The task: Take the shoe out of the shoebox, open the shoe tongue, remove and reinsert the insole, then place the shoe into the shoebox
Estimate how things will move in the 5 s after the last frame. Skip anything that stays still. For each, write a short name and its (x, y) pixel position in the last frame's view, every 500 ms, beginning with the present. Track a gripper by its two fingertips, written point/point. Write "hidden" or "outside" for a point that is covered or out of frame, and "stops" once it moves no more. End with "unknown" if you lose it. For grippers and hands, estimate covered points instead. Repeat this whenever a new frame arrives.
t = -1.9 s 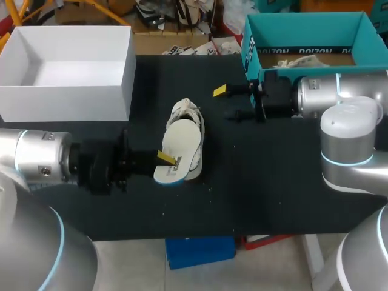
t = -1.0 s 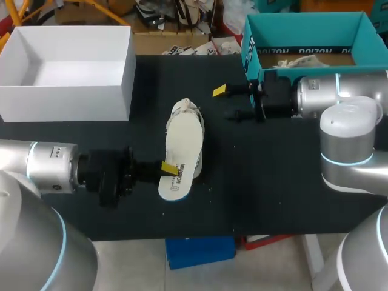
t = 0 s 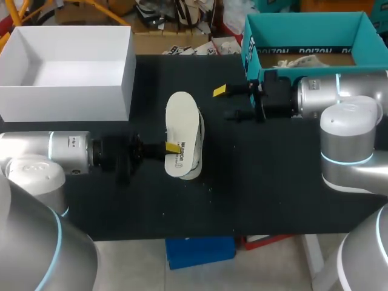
white insole: (182, 133) (184, 119) stops
robot's left gripper: (180, 151)/(180, 152) (183, 136)/(183, 138) (183, 136)/(183, 137) (184, 136)/(183, 137) (184, 136)/(183, 137) (184, 136)/(183, 137) (183, 136)/(183, 137) (175, 129)/(166, 138) (170, 130)/(150, 132) (174, 133)/(148, 131) (194, 123)/(163, 129)
robot's right gripper: (213, 95)/(221, 114) (213, 95)/(221, 114) (212, 94)/(217, 113) (202, 100)/(205, 118) (188, 107)/(193, 122) (185, 112)/(187, 120) (184, 115)/(185, 116) stops

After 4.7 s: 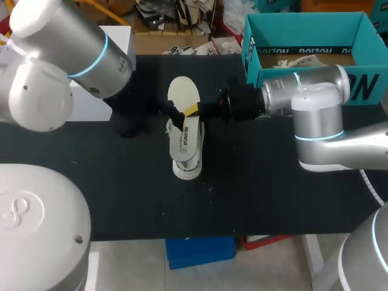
robot's left gripper: (183, 130)/(154, 131) (196, 124)/(163, 127) (199, 123)/(164, 121) (203, 125)/(167, 124) (201, 123)/(165, 122) (204, 100)/(170, 99) (201, 76)/(169, 77) (201, 65)/(170, 68) (201, 82)/(168, 84) (200, 106)/(166, 107) (198, 121)/(164, 123)

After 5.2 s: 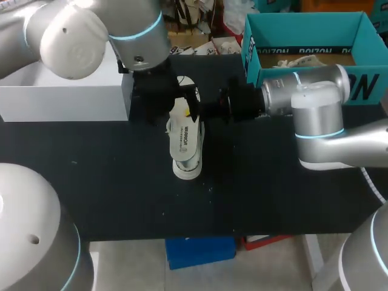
robot's left gripper: (194, 120)/(160, 125) (186, 120)/(158, 128) (185, 115)/(160, 128) (172, 106)/(156, 131) (168, 106)/(156, 130) (155, 104)/(158, 127) (165, 107)/(168, 127) (176, 108)/(178, 119) (181, 106)/(182, 114) (184, 108)/(184, 111) (184, 109)/(184, 111)

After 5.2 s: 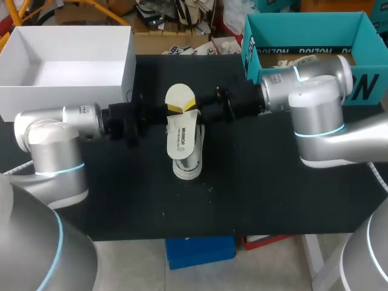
white insole: (181, 121) (160, 130) (139, 139) (128, 148) stops
robot's left gripper: (182, 112)/(182, 113) (165, 117)/(165, 119) (141, 129)/(141, 131) (131, 139)/(131, 140) stops
robot's right gripper: (184, 110)/(188, 119) (186, 107)/(201, 125) (189, 111)/(211, 125) (186, 110)/(211, 122) (175, 116)/(203, 120) (172, 123)/(201, 114) (160, 134)/(184, 112) (160, 141)/(174, 111) (167, 153)/(178, 124) (172, 155)/(186, 128) (178, 152)/(192, 125)

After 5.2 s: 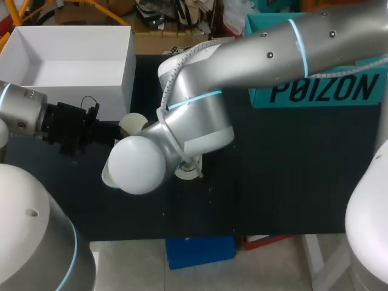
robot's right gripper: (180, 151)/(193, 125) (181, 143)/(190, 124) (184, 138)/(190, 126) (188, 132)/(188, 131) (186, 122)/(186, 122) (185, 112)/(185, 112) (183, 105)/(183, 104) (180, 100)/(180, 100) (178, 99)/(178, 99) (176, 103)/(176, 102) (176, 107)/(176, 104)

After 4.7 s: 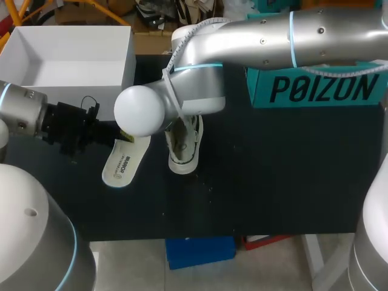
robot's right gripper: (176, 104)/(176, 104) (177, 109)/(179, 98) (181, 113)/(188, 86) (183, 105)/(187, 90) (183, 91)/(183, 91) (179, 89)/(179, 89) (175, 93)/(175, 91) (180, 99)/(186, 76) (177, 100)/(194, 74) (174, 101)/(195, 77) (181, 99)/(202, 77)

